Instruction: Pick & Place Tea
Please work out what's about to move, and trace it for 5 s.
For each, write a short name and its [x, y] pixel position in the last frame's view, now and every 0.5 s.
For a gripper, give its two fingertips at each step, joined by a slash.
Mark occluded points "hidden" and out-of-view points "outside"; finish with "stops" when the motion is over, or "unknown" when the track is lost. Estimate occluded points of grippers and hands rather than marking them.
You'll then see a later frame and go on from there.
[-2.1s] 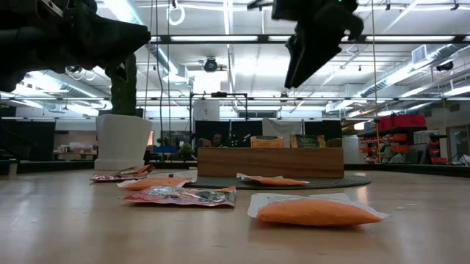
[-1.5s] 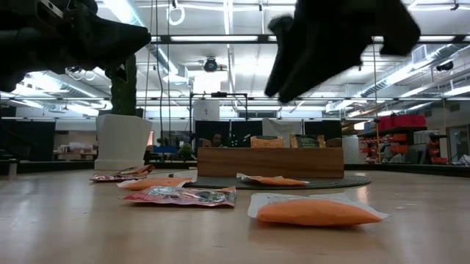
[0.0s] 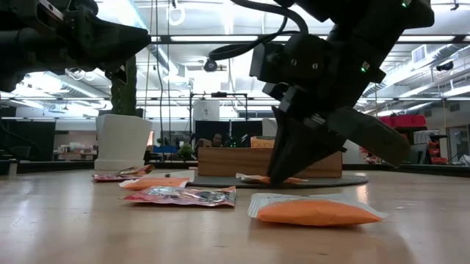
white and orange Tazo tea bag: [271, 179] [263, 163] [246, 110] hidden hidden hidden hidden hidden [215, 82] [225, 69] [221, 74]
robot's left gripper: [151, 38]/[147, 34] [151, 38]/[147, 34] [149, 35]/[145, 32] outside outside outside outside [187, 35]/[187, 35] [193, 83]/[193, 83] [206, 69]/[206, 69] [201, 76]/[201, 76]
robot's right gripper: [273, 180]/[271, 177] [264, 152]/[264, 152] [235, 38]/[235, 38] outside outside outside outside outside [249, 14]/[249, 28] [238, 37]/[238, 47] [221, 53]/[223, 61]

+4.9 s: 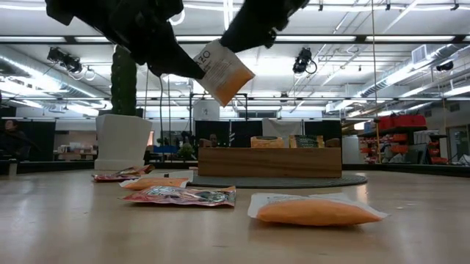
white and orange Tazo tea bag: [222, 72] [217, 81] [216, 83] [215, 86] [214, 91] [206, 81] [191, 64] [192, 74] [202, 83] [215, 90] [224, 110]
robot's left gripper: [202, 76]/[202, 75] [197, 84]/[197, 84] [194, 88]/[194, 88] [193, 88]/[193, 88] [194, 87]/[193, 86] [179, 71]/[178, 68] [172, 59]/[170, 54] [175, 54]/[175, 54] [190, 69]/[190, 69] [199, 63]/[199, 63] [216, 104]/[216, 103]
robot's right gripper: [222, 43]/[223, 52] [222, 52]/[222, 55] [220, 46]/[220, 53] [208, 64]/[210, 70] [214, 74]/[214, 74] [212, 67]/[212, 67] [192, 40]/[192, 40] [204, 47]/[205, 48] outside [266, 3]/[265, 6] [273, 21]/[271, 23]

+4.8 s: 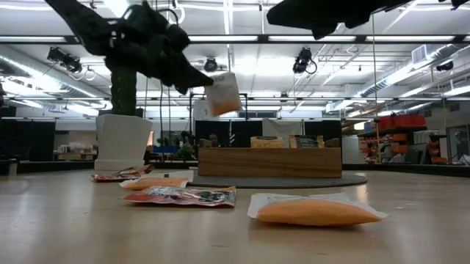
white and orange Tazo tea bag: [222, 95] [226, 133] [228, 136] [228, 139] [226, 146] stops
robot's left gripper: [212, 83]/[212, 83] [219, 121]/[219, 121] [225, 117]/[225, 117] [220, 128]/[220, 128] [219, 134]/[219, 133] [219, 130]/[221, 126] [226, 79]/[225, 71] [231, 64]/[231, 56] [223, 56]/[220, 47] [218, 54]/[213, 45] [218, 56]/[213, 47]
robot's right gripper: [271, 15]/[269, 17] [274, 27]/[273, 30] [276, 31]/[274, 33] [277, 36]/[276, 38] [277, 36]/[275, 38] [281, 44]/[280, 46] [336, 48]/[332, 57] [362, 80]/[375, 127] [359, 150]/[387, 193] [322, 165]/[351, 205] [310, 178]/[329, 206]

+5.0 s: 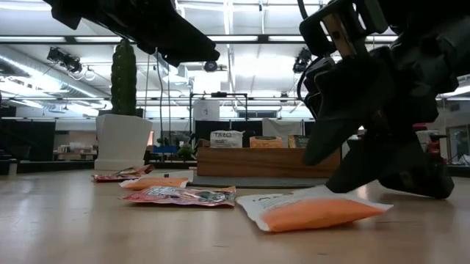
white and orange Tazo tea bag: [310, 208] [288, 200] [260, 177] [264, 174] [269, 183] [266, 184] [262, 185] [256, 187] [242, 189] stops
red foil packet: [181, 197] [168, 196] [155, 194] stops
robot's left gripper: [218, 56]/[213, 47] [218, 56]/[213, 47] [217, 58]/[213, 49] [215, 61]/[210, 50] [213, 62]/[207, 49] [211, 63]/[204, 50] [208, 68]/[201, 56] [207, 69]/[200, 58] [207, 70]/[200, 59] [205, 74]/[197, 64] [205, 74]/[197, 64]
robot's right gripper: [310, 178]/[329, 206] [303, 191]/[303, 191] [281, 148]/[281, 148] [277, 96]/[277, 96] [294, 127]/[294, 127] [288, 164]/[307, 173] [278, 169]/[298, 175] [290, 178]/[300, 183] [268, 176]/[284, 186] [268, 189]/[271, 191] [267, 156]/[267, 156]

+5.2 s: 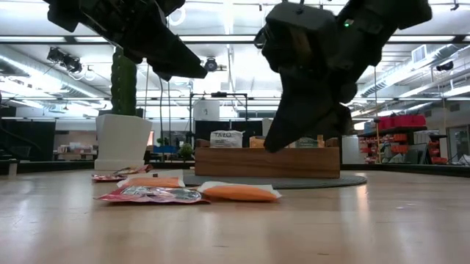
white and orange Tazo tea bag: [239, 191] [239, 191] [239, 191] [237, 191] [234, 167] [235, 119] [240, 77] [241, 70] [244, 78] [242, 89] [221, 97]
robot's left gripper: [205, 74]/[198, 64] [203, 88]/[196, 78] [198, 93]/[189, 85] [197, 94]/[188, 86] [198, 93]/[189, 85] [216, 68]/[213, 53] [226, 61]/[226, 40] [224, 60]/[224, 41] [223, 60]/[223, 60] [223, 79]/[223, 79] [202, 86]/[202, 86]
robot's right gripper: [268, 147]/[268, 147] [268, 131]/[277, 144] [262, 147]/[251, 143] [256, 212]/[249, 187] [251, 195]/[251, 193] [249, 111]/[249, 111] [257, 84]/[257, 84] [256, 78]/[256, 78] [255, 86]/[255, 78] [300, 115]/[302, 97] [327, 65]/[329, 59]

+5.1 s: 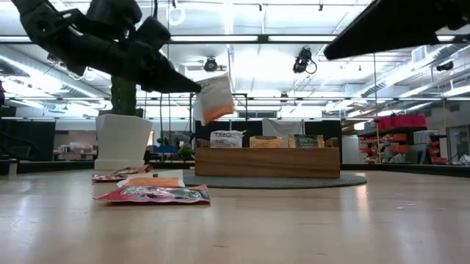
white and orange Tazo tea bag: [216, 98] [216, 99] [211, 106] [227, 98] [228, 123] [224, 126] [225, 127] [225, 133] [224, 140] [223, 148] [222, 151]
robot's left gripper: [200, 90]/[200, 90] [202, 89]/[202, 89] [198, 97]/[198, 97] [212, 90]/[212, 90] [216, 112]/[216, 112] [208, 116]/[208, 116] [212, 112]/[212, 112] [212, 127]/[212, 127] [213, 134]/[213, 134] [212, 129]/[212, 127] [194, 137]/[194, 142]
robot's right gripper: [328, 54]/[330, 50] [321, 47]/[321, 47] [281, 50]/[280, 50] [263, 63]/[263, 63] [262, 68]/[262, 68] [264, 84]/[264, 84] [264, 84]/[264, 84] [264, 84]/[264, 84] [267, 88]/[267, 88] stops

